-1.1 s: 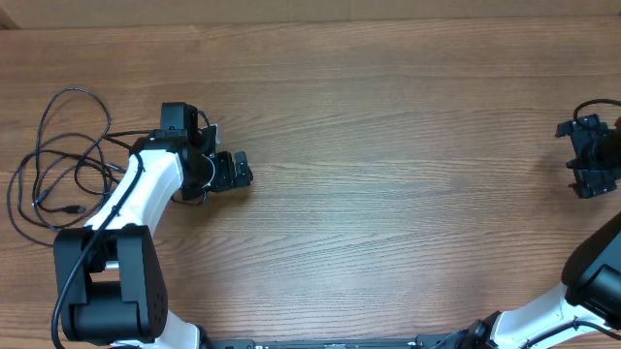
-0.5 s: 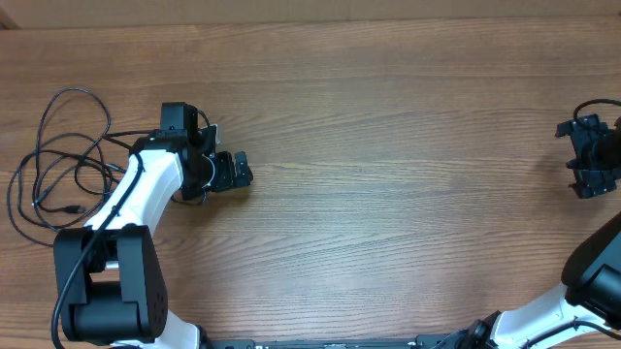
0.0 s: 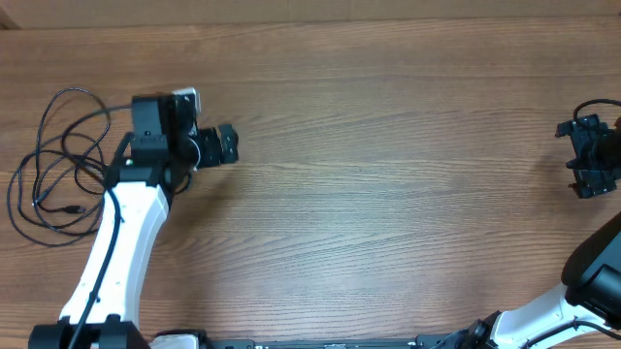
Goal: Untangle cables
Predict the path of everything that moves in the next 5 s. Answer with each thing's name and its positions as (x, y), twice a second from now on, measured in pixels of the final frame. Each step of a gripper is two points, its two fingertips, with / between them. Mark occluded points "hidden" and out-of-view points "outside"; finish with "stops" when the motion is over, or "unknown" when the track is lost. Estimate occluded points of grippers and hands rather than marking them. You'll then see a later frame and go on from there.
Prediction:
robot's left gripper: (191, 145)/(235, 137) (203, 157)/(246, 156) (200, 195)/(243, 193) (195, 223)/(238, 217) (182, 213)/(228, 209) (172, 205)/(223, 204) stops

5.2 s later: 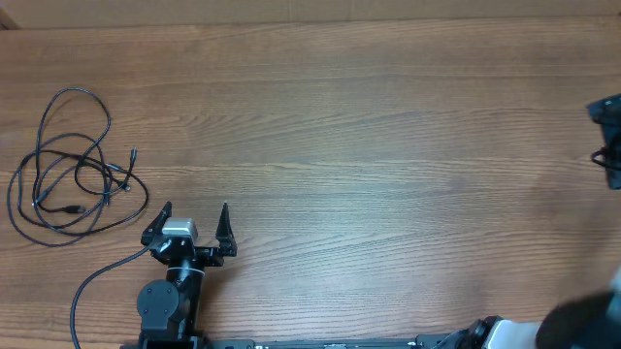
robot's right gripper: (597, 110)/(611, 161) outside (601, 120)/outside (490, 166)/(523, 200) (455, 208)/(490, 232) (476, 200)/(509, 208) (481, 206)/(540, 184) (446, 193)/(498, 183) (443, 197)/(491, 193) stops

